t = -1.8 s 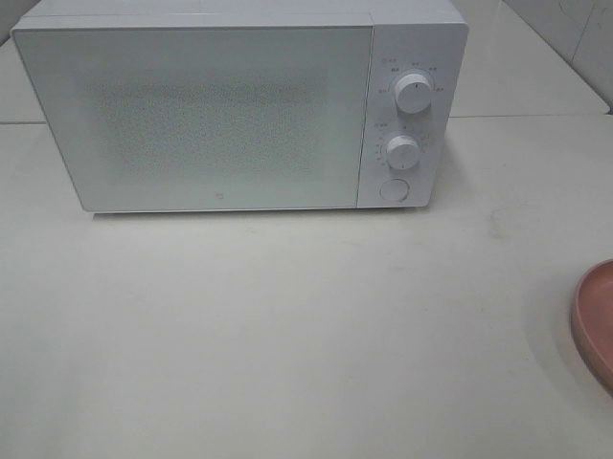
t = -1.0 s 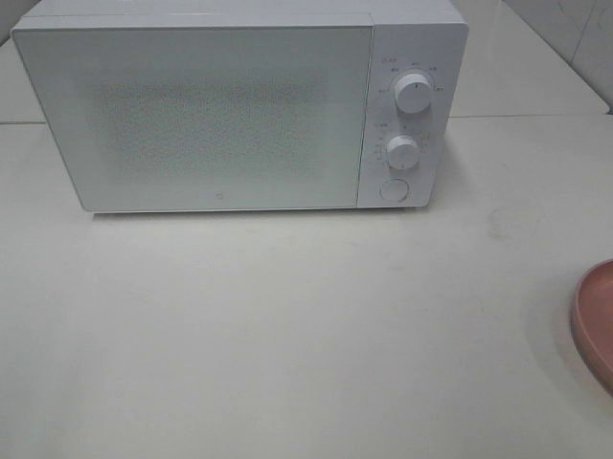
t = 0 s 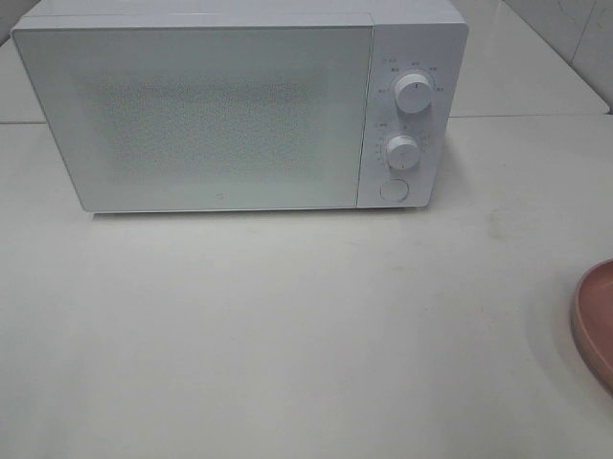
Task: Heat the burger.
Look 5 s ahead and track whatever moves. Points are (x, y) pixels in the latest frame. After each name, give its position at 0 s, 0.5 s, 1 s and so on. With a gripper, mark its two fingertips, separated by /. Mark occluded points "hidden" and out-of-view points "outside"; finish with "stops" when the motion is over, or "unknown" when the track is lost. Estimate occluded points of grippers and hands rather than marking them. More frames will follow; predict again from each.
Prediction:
black robot gripper: outside outside (584, 177)/(611, 177) (520, 195)/(576, 195) (456, 213)/(539, 213) (409, 224)/(504, 222) (409, 216)/(494, 222) (439, 213)/(473, 236) (452, 221)/(464, 241) (454, 226)/(456, 239) (431, 210)/(433, 219)

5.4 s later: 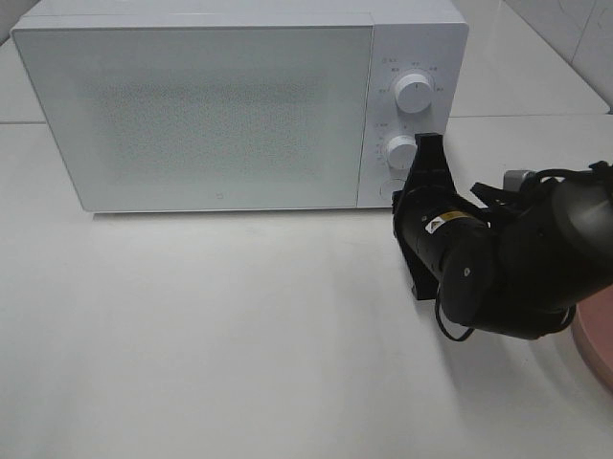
white microwave door: (205, 120) (205, 120) (205, 120) (205, 120) (205, 121) (197, 133) (161, 186) (140, 203) stops
black robot gripper: (407, 201)/(408, 208) (401, 197)/(402, 203) (398, 194)/(399, 200) (396, 191)/(397, 197) (394, 189)/(395, 195) (393, 187)/(393, 193) (392, 187)/(393, 193) (395, 186)/(396, 192) (398, 195)/(399, 200) (401, 221)/(405, 226) (428, 257)/(434, 261)

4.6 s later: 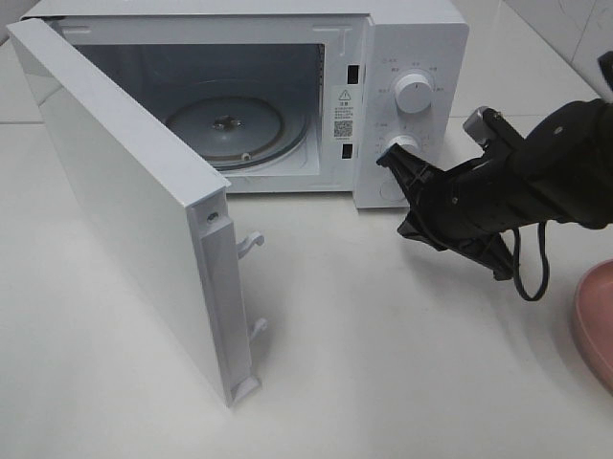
black robot gripper: (402, 228)/(406, 232) (434, 264)/(441, 268) (491, 258)/(502, 262) (513, 295)/(543, 293) (535, 332)/(585, 324) (540, 355)/(600, 338) (545, 365)/(597, 341) (579, 357)/(600, 344) (596, 367)/(609, 353) (604, 375)/(611, 361) (609, 381)/(611, 366)

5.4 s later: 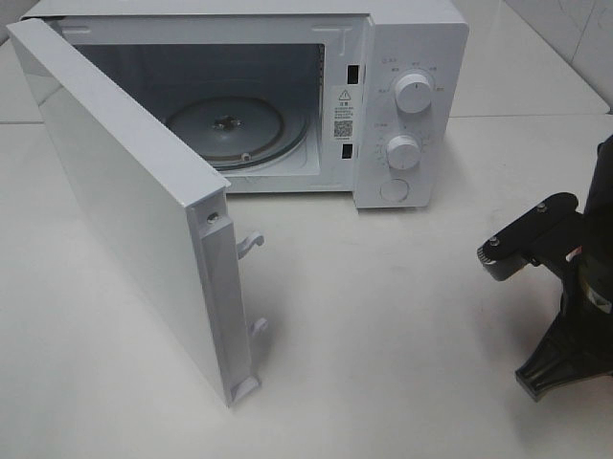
pink plate: hidden hidden (559, 298) (527, 294) (481, 281) (436, 271) (403, 261) (392, 244) (381, 224) (372, 200) (368, 192)
burger: hidden hidden (565, 251) (525, 243) (463, 223) (406, 212) (369, 205) (356, 193) (343, 177) (336, 153) (331, 146)
black robot gripper: (611, 384)/(611, 369) (596, 384)/(597, 368) (578, 384)/(580, 366) (548, 378)/(550, 358) (514, 361)/(516, 341) (480, 344)/(482, 324) (459, 325)/(461, 305) (454, 299)/(457, 280) (449, 270)/(452, 252) (444, 237)/(448, 220) (442, 224)/(446, 207)

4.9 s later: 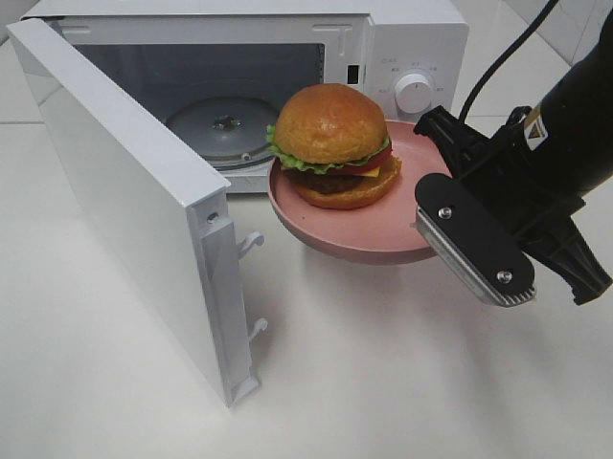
pink plate: (370, 191) (356, 195) (308, 182) (284, 173) (258, 169) (238, 152) (233, 137) (236, 131) (239, 126) stops
burger: (333, 145) (319, 151) (274, 139) (250, 132) (225, 131) (207, 115) (205, 99) (212, 93) (216, 90) stops
black robot gripper: (444, 224)/(448, 207) (428, 228)/(432, 210) (376, 212)/(380, 195) (343, 201)/(347, 185) (313, 194)/(317, 178) (285, 177)/(289, 162) (272, 162)/(275, 149) (271, 157)/(273, 144) (268, 154)/(270, 142) (265, 153)/(267, 141) (262, 157)/(263, 135)

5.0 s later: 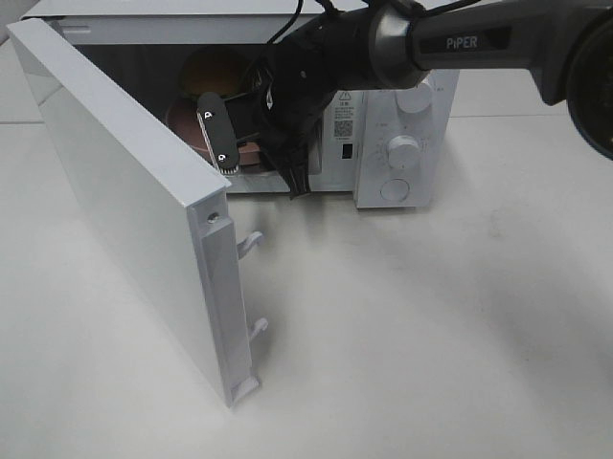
black robot gripper: (262, 157)/(263, 135) (263, 176)/(262, 119) (273, 180)/(272, 117) (289, 181)/(287, 114) (321, 182)/(321, 113) (357, 185)/(360, 114) (401, 195)/(412, 123) (474, 241)/(517, 163) (583, 306)/(598, 222) outside outside

